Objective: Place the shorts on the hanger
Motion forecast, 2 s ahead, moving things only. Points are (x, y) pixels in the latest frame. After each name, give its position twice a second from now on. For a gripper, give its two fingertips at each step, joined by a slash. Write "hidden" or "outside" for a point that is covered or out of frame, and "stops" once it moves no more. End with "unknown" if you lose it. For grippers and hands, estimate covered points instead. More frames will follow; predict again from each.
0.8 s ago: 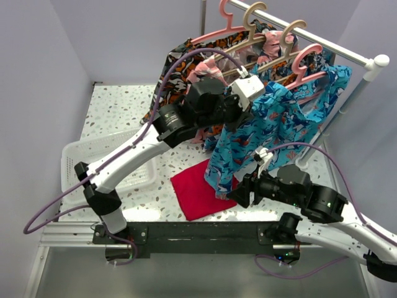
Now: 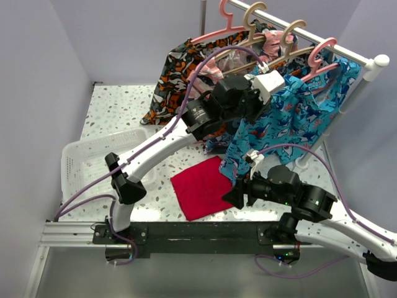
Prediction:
robot's left gripper: (269, 107)/(270, 107) (274, 104)/(275, 104) (273, 96)/(281, 106) (261, 98)/(273, 114) (228, 114)/(243, 131)

